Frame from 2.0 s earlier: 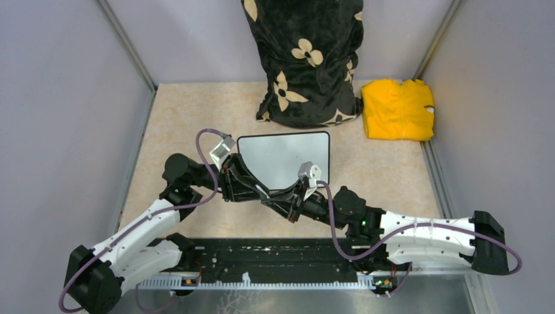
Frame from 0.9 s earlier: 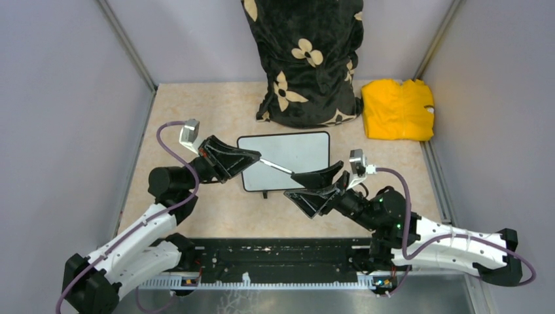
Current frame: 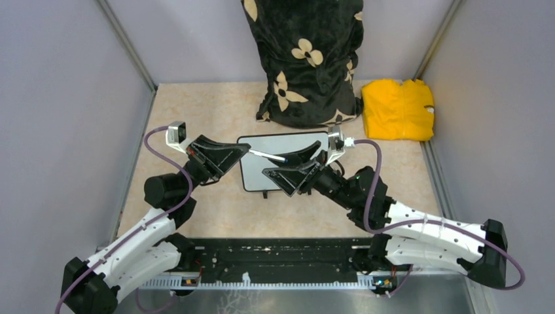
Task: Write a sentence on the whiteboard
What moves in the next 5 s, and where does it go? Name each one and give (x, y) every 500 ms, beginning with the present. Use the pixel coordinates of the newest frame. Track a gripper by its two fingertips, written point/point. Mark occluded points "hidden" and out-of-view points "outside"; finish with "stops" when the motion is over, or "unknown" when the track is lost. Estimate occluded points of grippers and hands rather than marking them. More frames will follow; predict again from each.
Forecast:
white marker pen: (264, 155) (266, 154) (270, 154) (274, 154) (274, 154) (275, 154) (275, 154) (275, 154) (276, 154) (278, 152) (294, 154)
robot's left gripper: (247, 145)/(247, 145) (250, 145)/(250, 145) (254, 142)/(254, 142) (258, 143)/(258, 143) (259, 144)/(259, 144) (259, 143)/(259, 143) (259, 143)/(259, 143) (260, 143)/(260, 143) (259, 143)/(259, 143) (260, 143)/(258, 148) (235, 140)/(246, 150)
robot's right gripper: (264, 167)/(269, 156) (260, 158)/(262, 151) (261, 154)/(264, 149) (266, 156)/(268, 151) (268, 156)/(269, 151) (268, 152)/(269, 149) (269, 150)/(270, 148) (267, 151)/(268, 148) (267, 150)/(268, 149) (269, 151)/(269, 149) (295, 147)/(298, 146)

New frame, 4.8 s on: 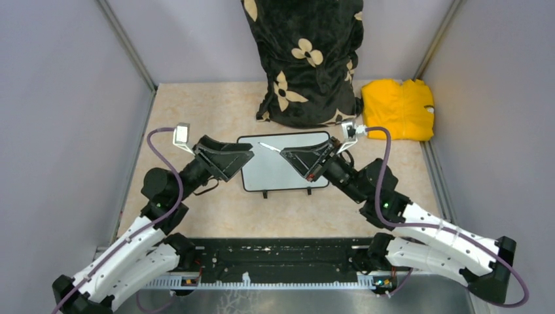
white marker pen: (279, 151) (311, 157) (315, 157) (302, 152) (293, 157) (289, 160) stops
robot's left gripper: (250, 144)/(252, 151) (219, 136)/(239, 145) (215, 144)/(238, 151) (222, 147)/(246, 154) (222, 140)/(244, 146) (231, 153)/(244, 153) (234, 153)/(245, 153) (215, 134)/(232, 131) (202, 144)/(222, 139) (219, 145)/(236, 145) (235, 151)/(246, 158)
robot's right gripper: (282, 150)/(283, 149) (309, 153)/(312, 152) (307, 152)/(310, 151) (293, 148)/(296, 146) (285, 155)/(288, 153) stops

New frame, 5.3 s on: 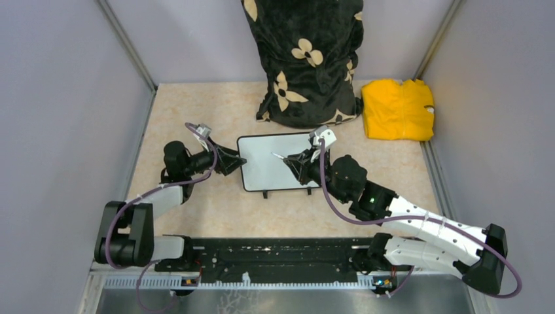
white marker pen: (289, 160) (279, 164) (272, 166) (271, 165) (270, 162) (269, 159) stops
robot's left gripper: (237, 152)/(245, 159) (243, 159)/(247, 164) (246, 163)/(248, 166) stops
robot's right gripper: (285, 158)/(287, 157) (279, 161)/(282, 159) (266, 161)/(268, 160) (263, 159)/(266, 157) (264, 154)/(267, 153) (266, 154)/(268, 153) (264, 152)/(267, 151) (263, 152)/(265, 151) (261, 155)/(264, 153) (262, 157)/(265, 155) (266, 156)/(269, 154)

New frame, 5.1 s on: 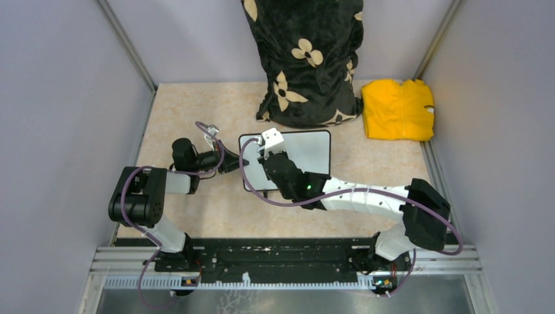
white marker pen: (266, 160) (265, 164) (262, 164) (265, 163) (278, 162) stops

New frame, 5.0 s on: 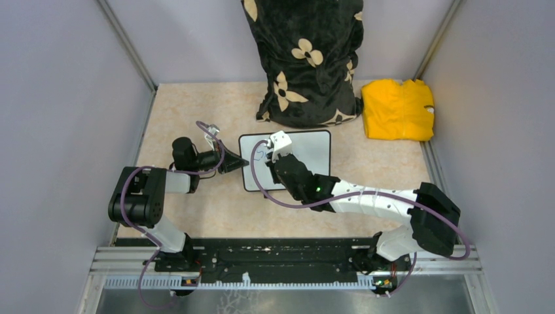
white marker pen: (274, 163) (274, 160) (278, 158) (280, 161) (281, 161) (282, 159) (283, 157) (285, 156) (287, 158) (289, 160) (291, 160)
robot's right gripper: (271, 161)/(273, 159) (271, 157)/(274, 156) (274, 154)/(277, 153) (277, 159)/(280, 157) (278, 162)/(280, 160) (278, 160)/(281, 159) (278, 154)/(281, 153) (279, 154)/(282, 152) (282, 154)/(285, 153) (283, 159)/(286, 158) (286, 158)/(288, 157)

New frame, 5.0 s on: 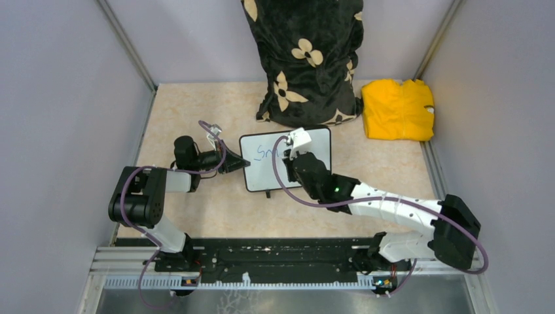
white marker pen: (291, 160) (294, 157) (296, 156) (295, 157) (294, 157) (294, 158) (294, 159) (296, 160) (302, 158) (301, 155) (299, 151)
robot's right gripper: (285, 159)/(288, 158) (294, 147)/(297, 146) (286, 150)/(288, 149) (285, 154)/(288, 153) (287, 154)/(290, 153) (287, 155)/(290, 154) (287, 156)/(290, 155) (288, 158)/(291, 158) (291, 155)/(294, 155) (291, 151)/(293, 150) (290, 145)/(293, 145)

